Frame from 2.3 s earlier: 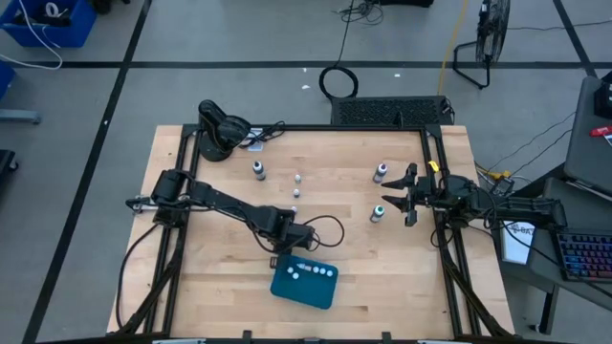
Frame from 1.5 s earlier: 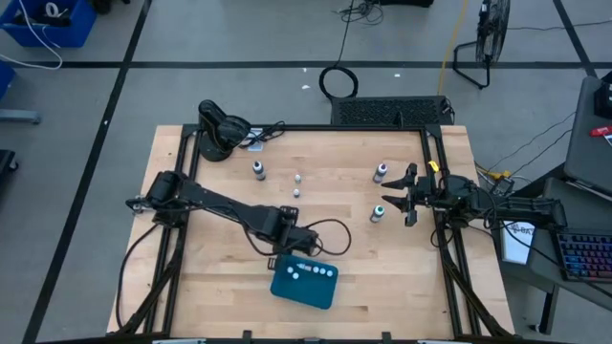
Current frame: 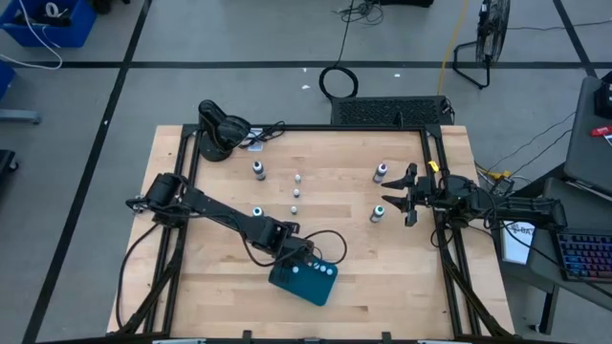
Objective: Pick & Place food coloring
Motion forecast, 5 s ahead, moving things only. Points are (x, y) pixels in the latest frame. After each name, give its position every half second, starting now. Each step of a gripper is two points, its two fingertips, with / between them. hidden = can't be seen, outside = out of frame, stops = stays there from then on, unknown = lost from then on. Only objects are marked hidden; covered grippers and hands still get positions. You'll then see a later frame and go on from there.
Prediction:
robot's left gripper: (295, 257)/(295, 261) (295, 257)/(295, 261) (295, 257)/(294, 261) (295, 258)/(294, 261) (295, 258)/(294, 263) (295, 257)/(294, 264) (296, 253)/(295, 261) (296, 219)/(296, 227) (297, 216)/(294, 231) stops

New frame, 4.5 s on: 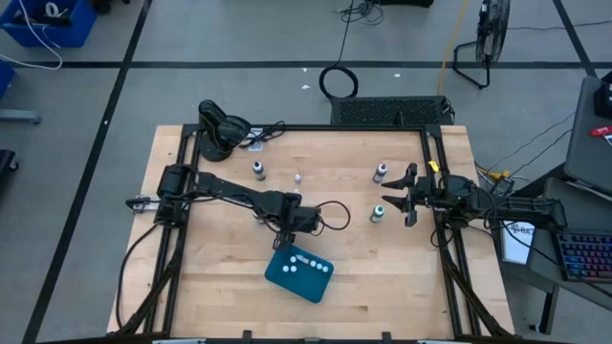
robot's left gripper: (295, 218)/(292, 232) (296, 219)/(293, 233) (294, 219)/(291, 233) (294, 220)/(293, 228) (289, 221)/(288, 225) (292, 236)/(291, 240) (283, 255)/(282, 260) (283, 253)/(283, 258) (285, 259)/(285, 263) (286, 255)/(285, 266) (282, 243)/(280, 253)

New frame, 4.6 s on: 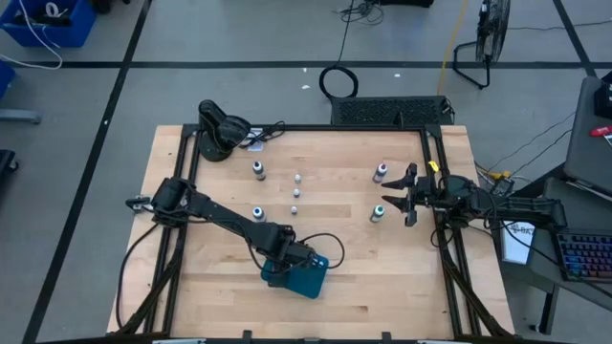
robot's left gripper: (286, 255)/(285, 266) (282, 237)/(281, 247) (287, 201)/(286, 216) (294, 198)/(291, 214) (294, 202)/(292, 218) (295, 204)/(293, 219) (297, 206)/(295, 221) (296, 210)/(295, 217) (289, 211)/(288, 215) (286, 241)/(286, 246) (290, 250)/(289, 254)

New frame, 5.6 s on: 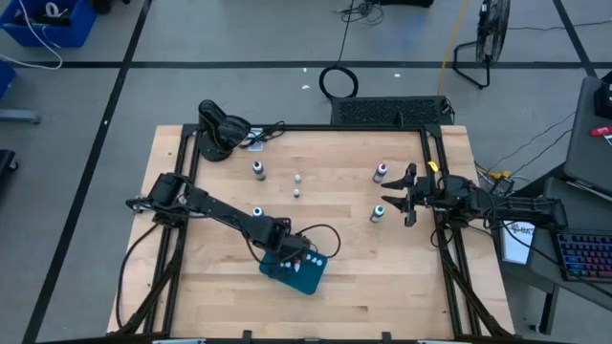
robot's left gripper: (288, 251)/(288, 255) (290, 252)/(290, 261) (294, 250)/(292, 260) (298, 202)/(299, 214) (297, 180)/(300, 196) (299, 184)/(300, 199) (298, 190)/(299, 204) (299, 190)/(300, 204) (298, 197)/(298, 200) (295, 199)/(295, 202) (297, 233)/(297, 238)

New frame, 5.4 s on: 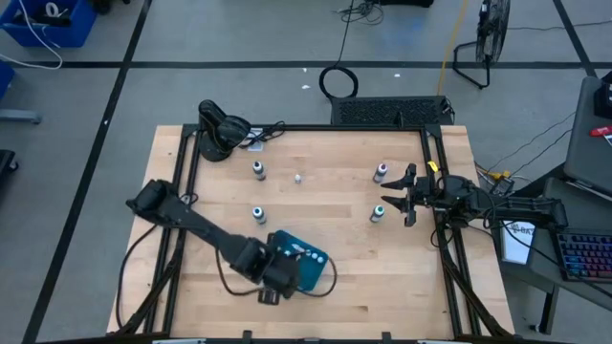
small food coloring bottle: (277, 249) hidden hidden hidden hidden (266, 256) stops
robot's left gripper: (287, 266)/(287, 271) (275, 259)/(275, 264) (276, 262)/(276, 266) (275, 263)/(275, 275) (279, 255)/(278, 270) (295, 203)/(295, 218) (301, 166)/(302, 179) (301, 173)/(301, 185) (299, 177)/(299, 189) (296, 180)/(296, 184) (289, 191)/(288, 194)

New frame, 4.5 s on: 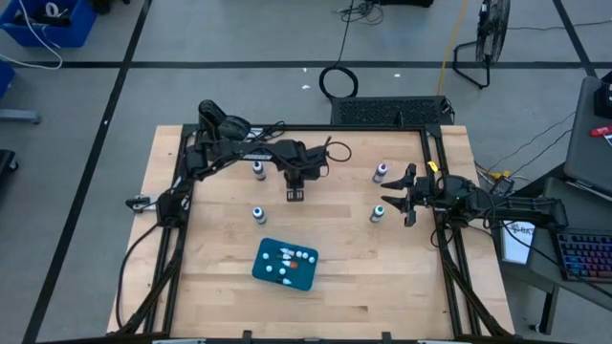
teal tray: (285, 265) (285, 265) (285, 265) (284, 264) (282, 260) (281, 254) stops
small food coloring bottle: (284, 281) (284, 281) (284, 281) (283, 280) (281, 277) (282, 271) (284, 269) stops
small red food coloring bottle: (290, 264) (290, 264) (290, 264) (289, 263) (288, 262) hidden hidden (293, 250) stops
robot's left gripper: (296, 180)/(296, 184) (289, 191)/(288, 194) (273, 233)/(273, 237) (273, 251)/(273, 255) (273, 249)/(274, 252) (274, 246)/(276, 257) (275, 246)/(277, 258) (276, 242)/(278, 256) (278, 214)/(279, 231) (258, 210)/(259, 225) (258, 192)/(263, 205)

